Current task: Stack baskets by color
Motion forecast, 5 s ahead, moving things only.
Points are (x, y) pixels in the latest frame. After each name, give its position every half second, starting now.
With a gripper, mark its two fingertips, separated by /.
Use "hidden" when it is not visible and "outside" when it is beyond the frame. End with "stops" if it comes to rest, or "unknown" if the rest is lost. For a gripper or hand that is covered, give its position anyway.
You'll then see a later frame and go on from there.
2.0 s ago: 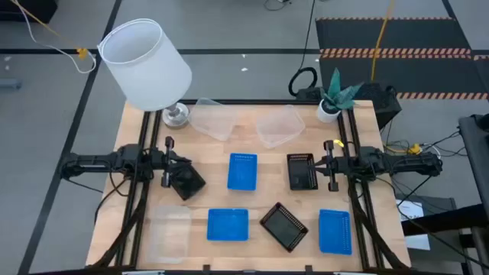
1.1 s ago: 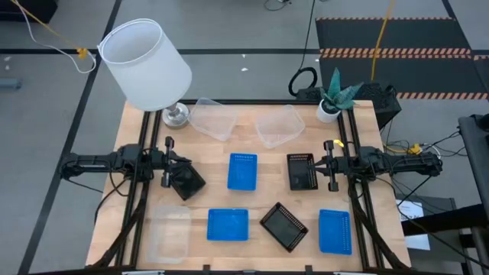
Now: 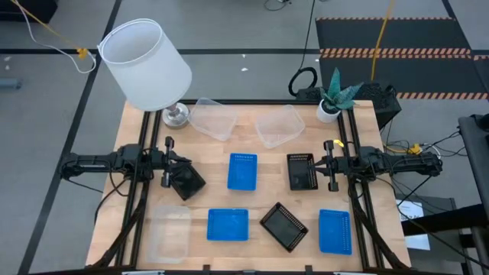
robot's left gripper: (192, 162)/(192, 164) (192, 162)/(192, 164) (192, 162)/(192, 164) (192, 162)/(192, 164) (192, 162)/(192, 164) (192, 162)/(192, 164) (192, 163)/(192, 163) (192, 163)/(192, 164) (185, 159)/(185, 159) (183, 155)/(183, 156) (204, 163)/(204, 163)
robot's right gripper: (307, 168)/(307, 168) (307, 168)/(307, 168) (307, 168)/(307, 168) (307, 168)/(307, 168) (308, 171)/(308, 171) (313, 162)/(313, 162) (315, 148)/(315, 148) (305, 144)/(305, 144) (299, 146)/(299, 146) (297, 147)/(297, 147) (289, 157)/(289, 157)

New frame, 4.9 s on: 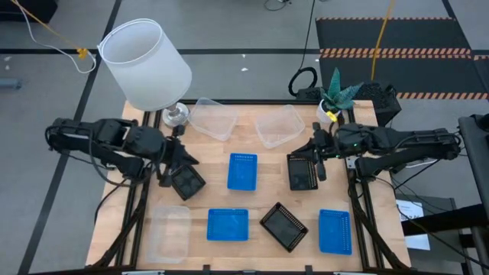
clear plastic container: (213, 119) (213, 119) (213, 119) (213, 119) (218, 117) (224, 115) (237, 124) (245, 129) (246, 128) (247, 129) (251, 130)
robot's left gripper: (200, 162)/(200, 163) (213, 147)/(213, 148) (214, 131)/(214, 139) (220, 133)/(219, 141) (223, 134)/(223, 135) (238, 132)/(238, 132) (246, 144)/(246, 145) (259, 152)/(259, 152) (259, 152)/(259, 152) (260, 154)/(260, 154) (261, 154)/(261, 156)
robot's right gripper: (290, 155)/(290, 155) (289, 170)/(289, 170) (289, 170)/(289, 170) (292, 169)/(292, 169) (291, 166)/(291, 166) (281, 149)/(281, 149) (264, 152)/(264, 147) (259, 148)/(263, 137) (260, 146)/(264, 136) (260, 143)/(264, 136) (261, 142)/(263, 138)

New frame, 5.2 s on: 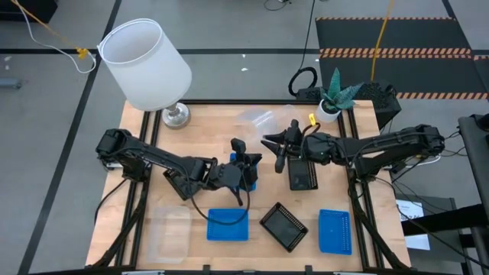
clear plastic container: (252, 129) (252, 131) (251, 134) (250, 136) (250, 136) (250, 136) (248, 137) (246, 139) (250, 141) (253, 143) (257, 147)
robot's left gripper: (261, 154)/(261, 156) (256, 158)/(256, 163) (230, 159)/(227, 164) (236, 148)/(231, 152) (237, 143)/(232, 147) (236, 144)/(235, 145) (236, 150)/(236, 150) (234, 156)/(233, 156) (237, 159)/(237, 159) (242, 170)/(242, 170) (241, 174)/(241, 174)
robot's right gripper: (261, 142)/(263, 138) (261, 142)/(263, 139) (261, 143)/(262, 141) (260, 145)/(261, 143) (260, 145)/(261, 143) (260, 145)/(261, 143) (260, 145)/(261, 143) (262, 149)/(266, 136) (268, 168)/(270, 147) (259, 184)/(257, 165) (257, 181)/(255, 170)

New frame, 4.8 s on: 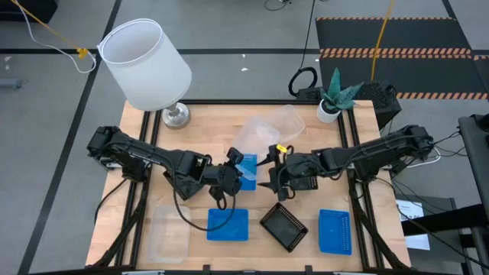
clear plastic container: (255, 144) (259, 152) (263, 158) (264, 165) (261, 183) (256, 193) (251, 195) (246, 196) (240, 199) (224, 204) (198, 218)
robot's left gripper: (241, 173)/(241, 174) (242, 174)/(242, 174) (245, 174)/(244, 176) (250, 162)/(250, 178) (250, 154)/(251, 169) (254, 150)/(252, 170) (252, 159)/(250, 170) (250, 164)/(250, 164) (240, 166)/(240, 166) (227, 170)/(227, 171) (197, 181)/(197, 182)
robot's right gripper: (257, 183)/(254, 167) (256, 179)/(255, 175) (257, 181)/(256, 180) (258, 189)/(258, 189) (266, 216)/(266, 216) (260, 220)/(260, 220) (258, 221)/(258, 221) (256, 220)/(256, 220) (247, 225)/(242, 219) (258, 231)/(250, 218) (281, 225)/(273, 209)

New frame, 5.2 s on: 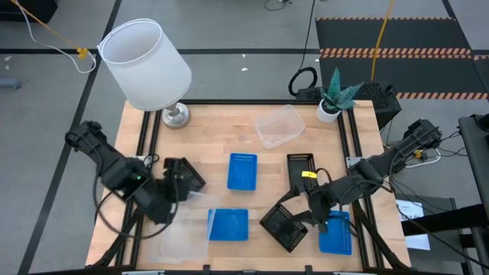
clear plastic container: (187, 226) (173, 238) (164, 241) (163, 239) (162, 238) (162, 236) (163, 235) (164, 233) (165, 232) stops
robot's left gripper: (189, 191)/(189, 192) (171, 202)/(171, 202) (162, 206)/(162, 206) (162, 203)/(162, 203) (162, 206)/(162, 206) (161, 207)/(161, 207) (161, 202)/(161, 202) (162, 202)/(162, 202) (163, 201)/(163, 202) (164, 201)/(163, 207) (170, 194)/(169, 203)

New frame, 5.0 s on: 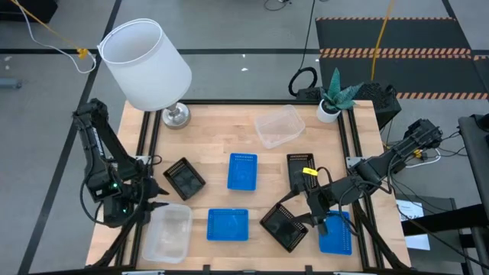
black plastic basket: (184, 179) (184, 179) (184, 179) (184, 179) (184, 179) (184, 179) (184, 179) (185, 178) (188, 176) (194, 172) (203, 164)
robot's left gripper: (170, 194)/(169, 203) (184, 168)/(186, 175) (200, 168)/(201, 175) (208, 172)/(210, 178) (196, 180)/(200, 185) (193, 184)/(199, 191) (198, 182)/(203, 188) (195, 188)/(198, 191) (193, 188)/(193, 188) (196, 185)/(196, 185) (206, 181)/(206, 182)
robot's right gripper: (286, 220)/(278, 202) (283, 215)/(278, 197) (283, 215)/(278, 197) (282, 212)/(277, 194) (282, 212)/(277, 194) (281, 212)/(276, 194) (281, 212)/(276, 194) (281, 212)/(276, 194) (281, 212)/(276, 194) (279, 207)/(276, 188) (277, 198)/(275, 180)

